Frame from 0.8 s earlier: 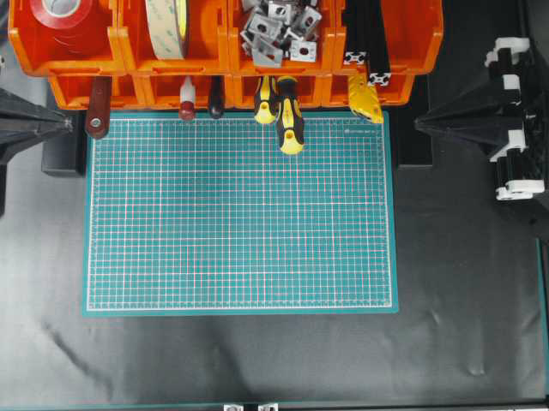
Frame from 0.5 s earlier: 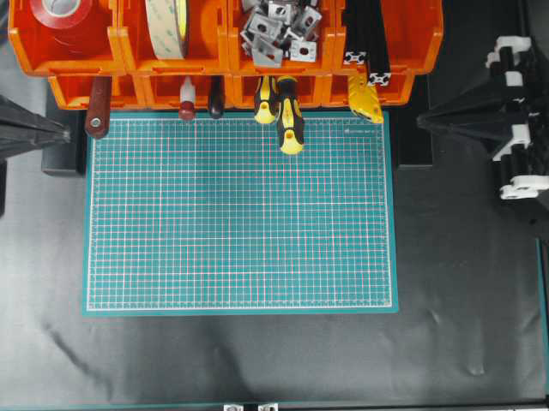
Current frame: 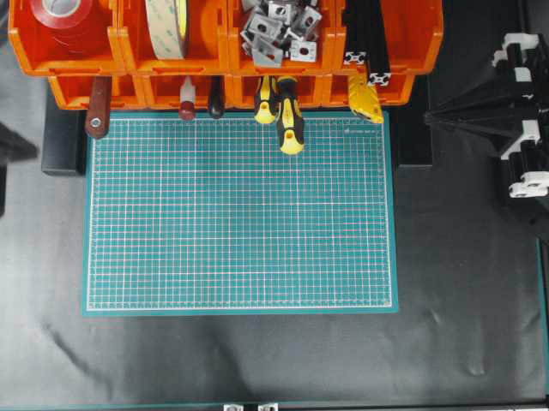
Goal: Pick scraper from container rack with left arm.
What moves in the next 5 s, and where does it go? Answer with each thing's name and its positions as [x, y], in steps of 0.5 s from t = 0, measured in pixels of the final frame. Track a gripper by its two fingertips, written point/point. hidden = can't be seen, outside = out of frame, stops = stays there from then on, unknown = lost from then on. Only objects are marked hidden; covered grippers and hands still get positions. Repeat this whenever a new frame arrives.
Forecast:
scraper with wooden handle: [102, 65] [102, 65] [102, 65] [102, 65] [102, 65] [102, 65] [102, 65] [100, 76] [90, 116] [119, 185] [219, 210]
robot's left gripper: [39, 148]/[37, 155] [76, 141]/[76, 147] [87, 124]/[88, 129] [91, 132]/[92, 138] [93, 102]/[104, 164] [103, 84]/[112, 145] [103, 100]/[108, 129] [95, 107]/[100, 132] [64, 137]/[67, 157] [81, 217]/[80, 235] [198, 236]/[192, 251]
robot's right gripper: [428, 119]/[427, 109] [426, 120]/[425, 111] [425, 122]/[424, 113] [425, 124]/[424, 115] [427, 122]/[426, 114] [427, 123]/[426, 115] [426, 125]/[425, 116] [425, 126]/[425, 118] [431, 125]/[430, 116] [439, 121]/[438, 113] [447, 124]/[447, 116]

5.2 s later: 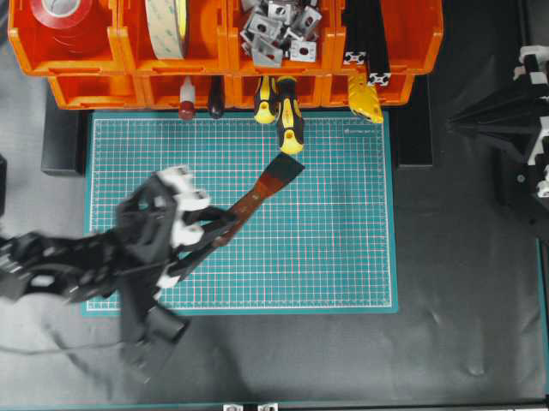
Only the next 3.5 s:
scraper with wooden handle: [256, 200] [259, 183] [258, 186] [261, 197] [258, 200] [247, 203] [236, 206] [226, 209]
robot's left gripper: [237, 218]/[229, 232] [249, 199]/[241, 212] [249, 198]/[242, 213] [259, 188]/[237, 230] [233, 179]/[236, 242] [203, 183]/[227, 235] [162, 188]/[176, 245] [51, 146]/[46, 214]
robot's right gripper: [450, 126]/[449, 118] [457, 120]/[457, 112] [458, 118]/[457, 110] [463, 116]/[463, 108] [463, 119]/[462, 111] stops

